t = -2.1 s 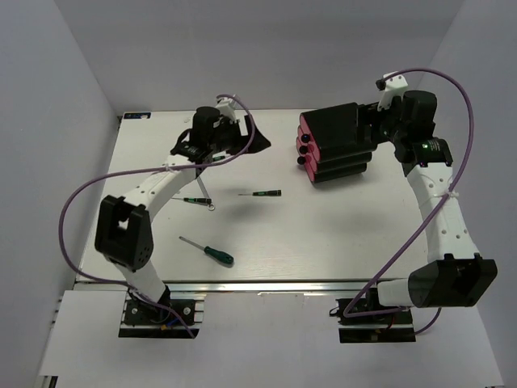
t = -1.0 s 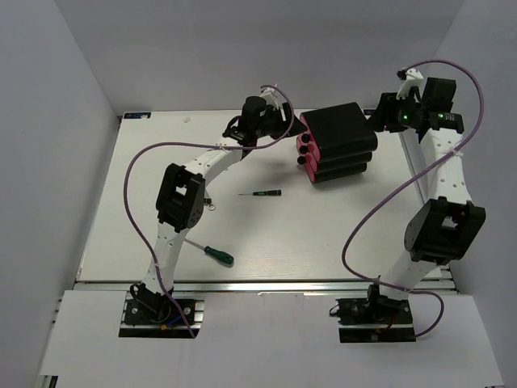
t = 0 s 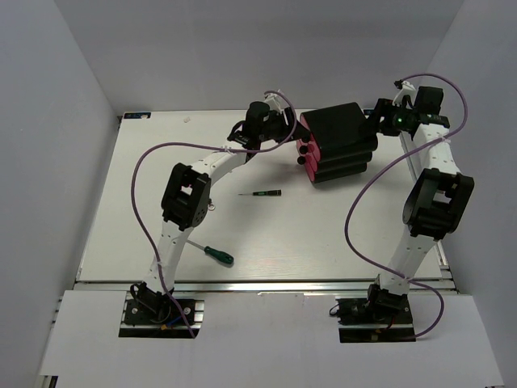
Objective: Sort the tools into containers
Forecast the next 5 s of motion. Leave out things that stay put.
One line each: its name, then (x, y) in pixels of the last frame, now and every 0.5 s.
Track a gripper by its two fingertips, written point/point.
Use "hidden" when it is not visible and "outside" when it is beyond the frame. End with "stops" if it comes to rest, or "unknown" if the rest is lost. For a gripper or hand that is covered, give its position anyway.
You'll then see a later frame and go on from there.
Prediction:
pink top drawer: (332, 133) (333, 133) (324, 136) (311, 140) (307, 141) stops
small black-green precision screwdriver: (260, 193) (260, 193) (260, 193) (260, 193) (260, 193) (260, 193) (260, 193) (260, 193) (260, 194) (256, 188) (251, 151)
robot's left gripper: (301, 135)/(311, 133) (305, 136)/(311, 135) (298, 139)/(305, 138) (277, 149)/(284, 148) (259, 141)/(275, 137) (207, 152)/(212, 149) (183, 204)/(201, 187) (184, 208)/(201, 191) (185, 208)/(202, 191) (191, 216)/(204, 197) (190, 212)/(199, 194)
robot's right gripper: (360, 127)/(373, 128) (360, 126)/(372, 128) (360, 126)/(372, 128) (361, 126)/(374, 127) (361, 126)/(380, 123) (309, 135)/(311, 127) (243, 193)/(245, 174) (265, 205)/(266, 188) (267, 203)/(268, 191) (262, 204)/(262, 202) (254, 149)/(256, 147)

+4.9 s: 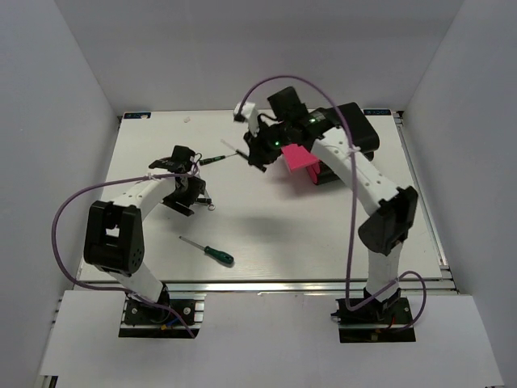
small black-green precision screwdriver: (244, 155) (296, 125) (295, 146) (289, 149) (287, 150) (287, 150) (287, 150) (282, 150) stops
small black-green precision screwdriver: (191, 200) (191, 200) (191, 200) (193, 197) (191, 188) (277, 133) (298, 130) (295, 143) stops
robot's left gripper: (191, 212)/(201, 193) (189, 211)/(197, 193) (189, 211)/(196, 194) (195, 200)/(198, 192) (195, 192)/(196, 190) (275, 128)/(276, 127) (300, 129)/(305, 130) (290, 125)/(293, 126) (226, 134)/(235, 130) (227, 150)/(239, 145) (226, 150)/(238, 145)
robot's right gripper: (250, 162)/(251, 159) (298, 131)/(301, 129) (295, 151)/(306, 141) (296, 144)/(309, 131) (302, 139)/(316, 128) (322, 133)/(325, 132) (334, 131)/(338, 129) (322, 132)/(327, 129) (291, 137)/(295, 135) (296, 139)/(303, 137) (292, 141)/(299, 140)

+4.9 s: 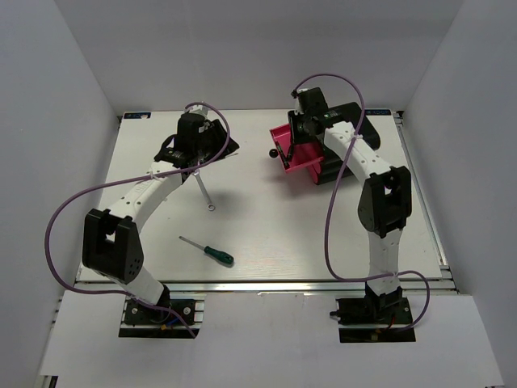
small black-green precision screwdriver: (218, 158) (218, 158) (218, 158) (218, 158) (218, 158) (218, 158) (219, 158) (222, 155) (243, 134) (281, 123) (293, 140)
robot's left gripper: (226, 150)/(238, 145) (226, 151)/(238, 145) (227, 150)/(239, 144) (231, 151)/(243, 141) (220, 157)/(225, 144) (212, 164)/(212, 148) (206, 164)/(205, 156) (210, 158)/(210, 153) (233, 122)/(235, 119) (277, 103)/(280, 101) (289, 125)/(294, 123)
robot's right gripper: (292, 141)/(299, 140) (290, 143)/(295, 143) (297, 148)/(301, 148) (286, 149)/(297, 147) (285, 139)/(292, 136) (295, 139)/(303, 136) (300, 134)/(308, 132) (304, 135)/(312, 132) (328, 129)/(328, 129) (329, 137)/(329, 137) (333, 139)/(336, 137)

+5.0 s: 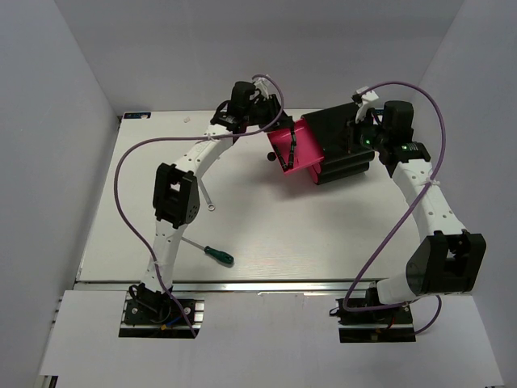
pink top drawer: (302, 144) (302, 144) (302, 144) (303, 144) (307, 142) (319, 139) (329, 135) (333, 134) stops
small black-green precision screwdriver: (279, 153) (279, 153) (279, 153) (279, 153) (285, 152) (296, 149) hidden hidden hidden hidden hidden
small black-green precision screwdriver: (292, 151) (292, 151) (292, 151) (292, 151) (298, 150) (308, 146) hidden hidden hidden hidden hidden
small black-green precision screwdriver: (293, 141) (295, 148) (295, 148) (295, 148) (301, 146) (311, 143) hidden hidden hidden hidden hidden
robot's left gripper: (290, 125)/(295, 123) (291, 127)/(293, 126) (237, 134)/(245, 128) (254, 158)/(261, 152) (274, 163)/(281, 157) (284, 142)/(290, 136) (293, 143)/(299, 136) (300, 142)/(304, 136) (297, 146)/(302, 139) (287, 156)/(295, 146) (298, 151)/(305, 142)
robot's right gripper: (333, 139)/(336, 137) (336, 140)/(341, 138) (355, 119)/(376, 119) (354, 123)/(371, 124) (358, 123)/(368, 123) stops

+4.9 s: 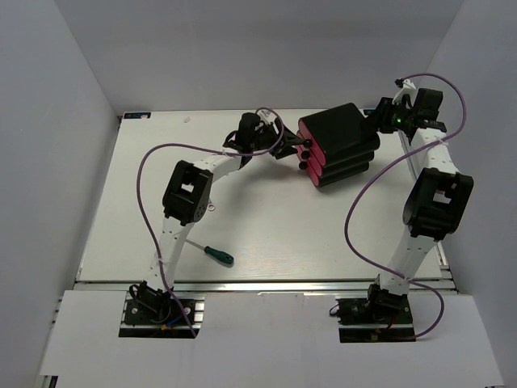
pink middle drawer: (331, 147) (331, 147) (331, 147) (312, 153) (309, 155) stops
large green-handled screwdriver: (208, 250) (208, 250) (208, 250) (208, 250) (208, 250) (208, 250) (208, 250) (208, 250) (208, 250) (208, 249) (242, 203)
robot's left gripper: (298, 151)/(305, 142) (303, 158)/(310, 150) (305, 157)/(309, 152) (284, 163)/(288, 157) (272, 170)/(283, 159) (236, 149)/(251, 135) (191, 155)/(211, 141) (146, 172)/(169, 153) (135, 194)/(159, 175) (130, 203)/(154, 182) (135, 200)/(158, 179)
robot's right gripper: (360, 123)/(367, 123) (360, 123)/(367, 123) (360, 123)/(367, 123) (360, 123)/(367, 123) (357, 124)/(371, 124) (369, 118)/(389, 116) (271, 173)/(271, 167) (228, 250)/(229, 232) (208, 259)/(214, 242) (214, 254)/(217, 248) (248, 217)/(249, 210)

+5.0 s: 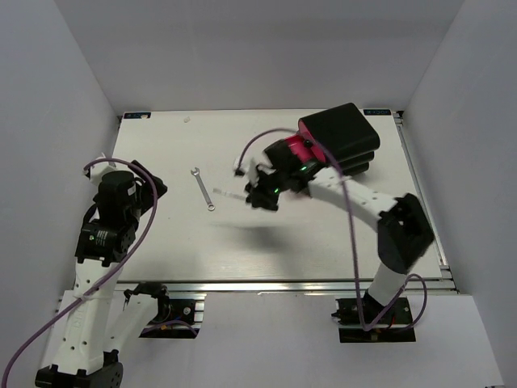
large green-handled screwdriver: (246, 199) (270, 160) (281, 149) (285, 149) (289, 150) (291, 151) (286, 154) stops
robot's left gripper: (136, 199)/(159, 179) (152, 187)/(174, 168) (159, 187)/(180, 169) (161, 186)/(181, 168) (161, 187)/(182, 169) (162, 186)/(182, 168) (166, 185)/(186, 167) (168, 187)/(188, 170) stops
robot's right gripper: (252, 207)/(253, 201) (275, 166)/(276, 160) (286, 154)/(287, 147) (290, 155)/(291, 148) (292, 165)/(293, 154) (289, 154)/(292, 142) (265, 134)/(269, 129) (271, 134)/(277, 130) (273, 132)/(278, 128) stops

